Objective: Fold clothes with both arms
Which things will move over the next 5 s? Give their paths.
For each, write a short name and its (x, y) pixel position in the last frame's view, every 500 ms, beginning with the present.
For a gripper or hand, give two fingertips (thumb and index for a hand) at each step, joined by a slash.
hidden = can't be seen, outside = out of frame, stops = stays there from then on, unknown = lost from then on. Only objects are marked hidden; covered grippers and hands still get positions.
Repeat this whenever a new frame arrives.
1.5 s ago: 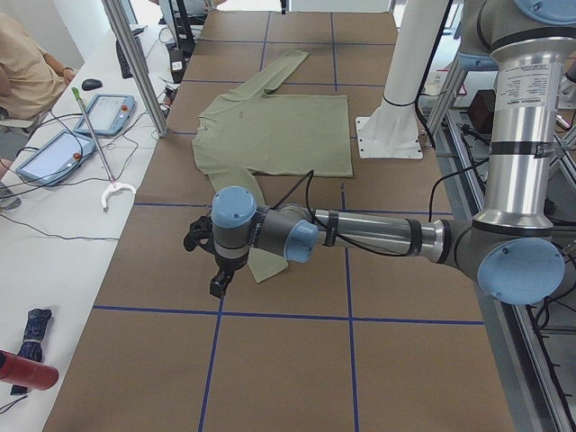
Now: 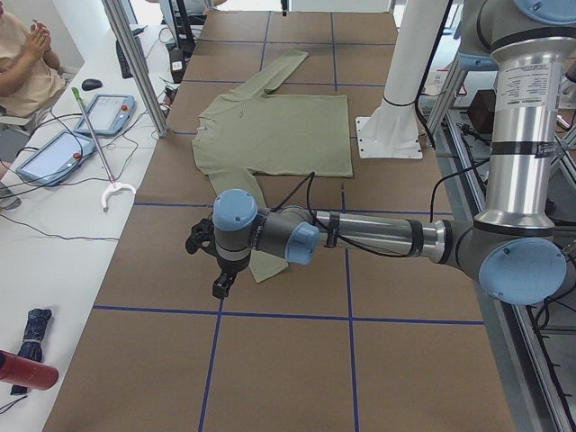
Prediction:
human hand on the left: (36, 29)/(43, 25) (29, 30)/(38, 31) (22, 30)/(32, 37) (20, 27)/(30, 33) (18, 25)/(28, 30) (22, 28)/(33, 33) (26, 31)/(38, 37) (35, 33)/(45, 33) outside outside outside
human hand on the right: (42, 32)/(39, 23) (37, 36)/(32, 28) (32, 38)/(25, 32) (30, 35)/(22, 28) (28, 31)/(21, 25) (30, 29)/(27, 21) (32, 27)/(33, 17) (38, 23)/(38, 13) (42, 24)/(42, 15) (44, 30)/(44, 22) (46, 36)/(46, 28)
robot's left gripper: (225, 294)/(241, 266) (223, 290)/(240, 263) (219, 286)/(237, 260) (218, 284)/(236, 258) (217, 284)/(236, 258) (217, 283)/(236, 257) (217, 283)/(236, 257) (217, 284)/(236, 258) (217, 283)/(236, 257) (216, 274)/(232, 252) (213, 273)/(232, 247)
robot's right gripper: (285, 17)/(284, 10) (288, 28)/(287, 21) (292, 38)/(292, 31) (294, 45)/(295, 39) (290, 50)/(291, 44) (291, 51)/(292, 46) (292, 52)/(293, 48) (293, 51)/(293, 51) (288, 48)/(288, 48) (272, 52)/(272, 52) (258, 64)/(258, 63)

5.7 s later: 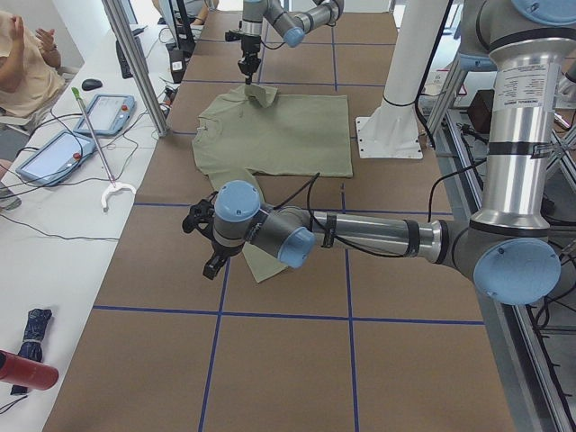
human hand on the left: (13, 22)/(19, 16) (26, 30)/(33, 28) (39, 39)/(47, 40) (52, 47)/(61, 52) (53, 45)/(62, 48) (51, 41)/(60, 45) (46, 36)/(55, 41) (40, 31)/(50, 37) (34, 28)/(43, 33) (28, 28)/(37, 34) (25, 30)/(34, 36)
human hand on the right: (41, 37)/(39, 30) (44, 32)/(44, 24) (47, 27)/(50, 18) (50, 22)/(56, 13) (78, 16)/(85, 16) (83, 18)/(91, 23) (70, 27)/(78, 32) (58, 36)/(65, 42) (49, 37)/(57, 43) (35, 26)/(38, 27) (16, 12)/(8, 6)
robot's left gripper: (214, 273)/(233, 247) (215, 279)/(232, 252) (215, 279)/(232, 252) (214, 278)/(232, 251) (223, 274)/(239, 248) (238, 279)/(247, 253) (252, 287)/(258, 265) (256, 287)/(261, 269) stops
robot's right gripper: (248, 89)/(248, 89) (249, 120)/(249, 120) (248, 135)/(249, 134) (247, 143)/(248, 142) (243, 140)/(251, 135) (244, 108)/(255, 103) (253, 91)/(263, 87) stops

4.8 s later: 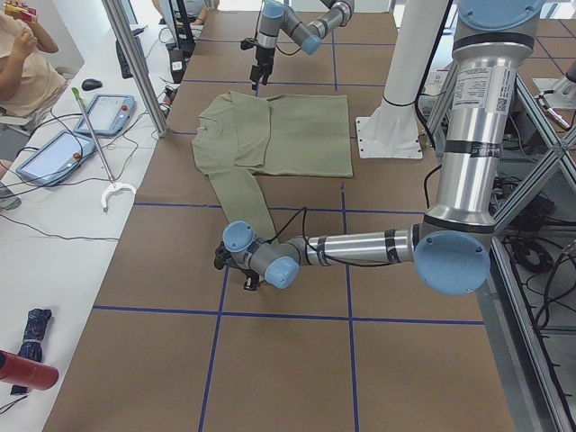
olive green long-sleeve shirt: (265, 149) (265, 149) (266, 148) (267, 144) (268, 140) (270, 136) stops
human hand on the left: (25, 31)/(34, 37) (25, 29)/(34, 35) (26, 28)/(35, 34) (30, 30)/(39, 34) (34, 31)/(43, 35) (32, 36)/(42, 41) (37, 47)/(46, 52) (50, 64)/(57, 68) (63, 81)/(68, 85) outside outside
human hand on the right: (17, 13)/(9, 7) (13, 8)/(6, 4) (16, 9)/(11, 7) (30, 21)/(32, 23) (45, 34)/(53, 39) (51, 30)/(61, 34) (56, 33)/(66, 36) (62, 45)/(71, 49) (68, 58)/(77, 63) (69, 72)/(74, 76) (70, 73)/(74, 77)
robot's left gripper: (257, 285)/(261, 271) (258, 283)/(261, 273) (261, 266)/(262, 265) (264, 204)/(264, 204) (264, 126)/(264, 125) (263, 85)/(263, 84) (276, 79)/(276, 78) (279, 82)/(279, 81) (281, 91)/(280, 75) (276, 119)/(278, 102) (268, 135)/(272, 119)
robot's right gripper: (255, 91)/(264, 86) (255, 91)/(264, 86) (255, 90)/(264, 85) (256, 75)/(264, 70) (266, 51)/(272, 44) (274, 41)/(279, 33) (278, 39)/(282, 33) (278, 39)/(283, 33) (278, 42)/(283, 35) (289, 68)/(296, 63) (318, 93)/(325, 88)

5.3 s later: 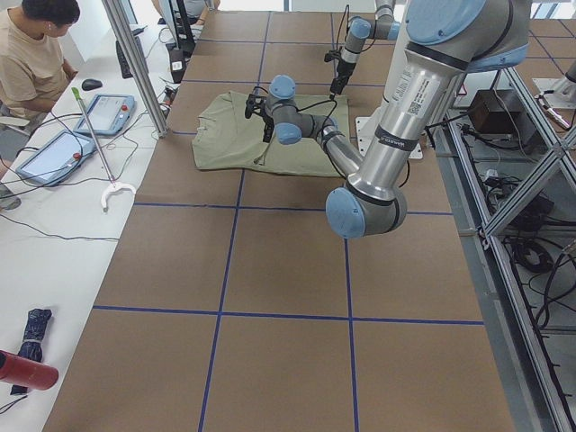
robot's left gripper: (265, 140)/(269, 124) (265, 143)/(269, 127) (265, 144)/(269, 128) (266, 144)/(269, 128) (265, 144)/(269, 128) (268, 143)/(271, 126) (298, 144)/(297, 127) (318, 155)/(315, 140) (335, 166)/(331, 151) (342, 173)/(338, 159) (346, 176)/(342, 165)
robot's right gripper: (330, 100)/(338, 95) (339, 101)/(345, 96) (340, 100)/(346, 95) (341, 100)/(346, 96) stops

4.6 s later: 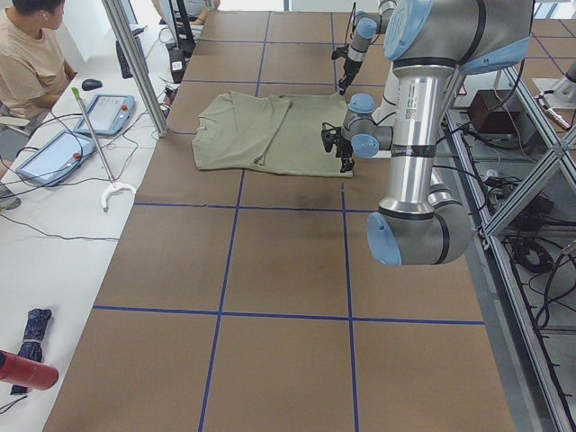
olive green long-sleeve shirt: (272, 134) (272, 134) (272, 134) (272, 134) (272, 134) (273, 131) (273, 129) (268, 130) (259, 131) (250, 132) (247, 133)
robot's left gripper: (342, 174)/(338, 160) (347, 177)/(343, 166) (351, 178)/(348, 169) (352, 179)/(350, 171) (352, 176)/(351, 175) (356, 163)/(356, 163) (361, 139)/(361, 139) (336, 126)/(336, 126) (279, 135)/(279, 135) (251, 146)/(251, 146) (234, 155)/(234, 155)
robot's right gripper: (342, 95)/(342, 95) (342, 96)/(342, 96) (343, 96)/(343, 96) (343, 96)/(343, 96) (343, 96)/(344, 96) (347, 95)/(347, 95) (348, 83)/(348, 83) (323, 74)/(323, 73) (280, 76)/(281, 75) (255, 79)/(255, 79) (240, 81)/(240, 81)

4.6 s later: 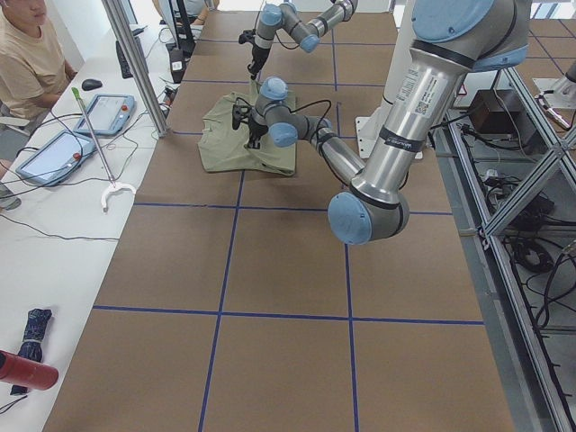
robot's left gripper: (249, 147)/(249, 147) (233, 156)/(233, 155) (224, 159)/(224, 158) (220, 164)/(220, 164) (219, 162)/(219, 161) (216, 159)/(216, 151) stops
robot's right gripper: (252, 80)/(253, 80) (238, 81)/(239, 81) (235, 84)/(235, 84) (235, 86)/(235, 86) (232, 86)/(234, 85) (234, 79)/(244, 74) (261, 76)/(270, 72) (278, 90)/(289, 86) (281, 95)/(291, 92) (280, 95)/(289, 93) (284, 95)/(286, 95)

